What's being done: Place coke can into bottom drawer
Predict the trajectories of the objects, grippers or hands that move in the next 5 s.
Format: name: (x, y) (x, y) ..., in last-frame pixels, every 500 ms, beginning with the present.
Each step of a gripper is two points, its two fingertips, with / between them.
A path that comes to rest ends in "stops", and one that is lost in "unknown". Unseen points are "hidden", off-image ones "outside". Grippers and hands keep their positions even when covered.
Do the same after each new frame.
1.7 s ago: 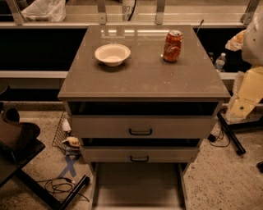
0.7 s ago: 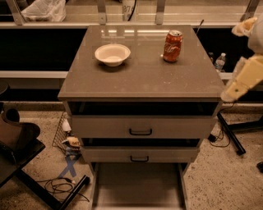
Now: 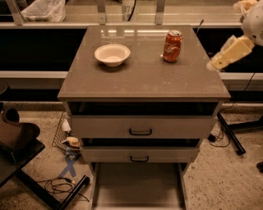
robot gripper: (210, 66)/(235, 7) (201, 52)/(237, 2) (195, 47)/(234, 0) (183, 47)/(224, 10) (173, 47)/(213, 21) (164, 48)/(201, 31) (156, 48)/(189, 41) (158, 45)/(180, 41) (160, 44)/(177, 40) (159, 44)/(176, 40) (162, 40)/(179, 35)

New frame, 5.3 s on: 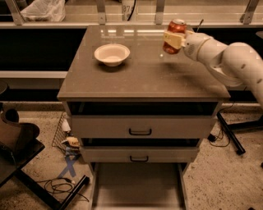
red coke can: (175, 37) (194, 46) (218, 75) (239, 108) (247, 125) (242, 126) (231, 134) (213, 159) (200, 174) (190, 182) (186, 182)
robot gripper: (165, 35)/(183, 31) (183, 45)/(204, 41) (205, 74)/(230, 69) (226, 107)/(254, 101) (235, 125)/(261, 119) (231, 127)/(257, 120) (220, 137)/(245, 127) (204, 164)/(222, 151) (190, 181)/(205, 165) (180, 189)/(192, 172) (176, 189)/(188, 173)

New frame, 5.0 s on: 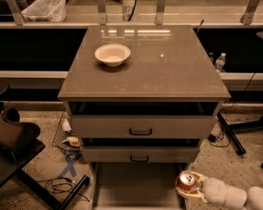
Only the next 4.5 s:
red coke can: (186, 182) (167, 186) (151, 188) (140, 190) (133, 192) (129, 194) (129, 195) stops
robot gripper: (176, 189)/(188, 173) (159, 193)/(168, 178) (143, 196)/(151, 180) (133, 197)/(140, 182) (126, 199)/(133, 185) (123, 201)/(129, 187) (123, 202)/(129, 188) (123, 202)/(129, 188) (122, 202)/(129, 187) (127, 208)/(128, 181)

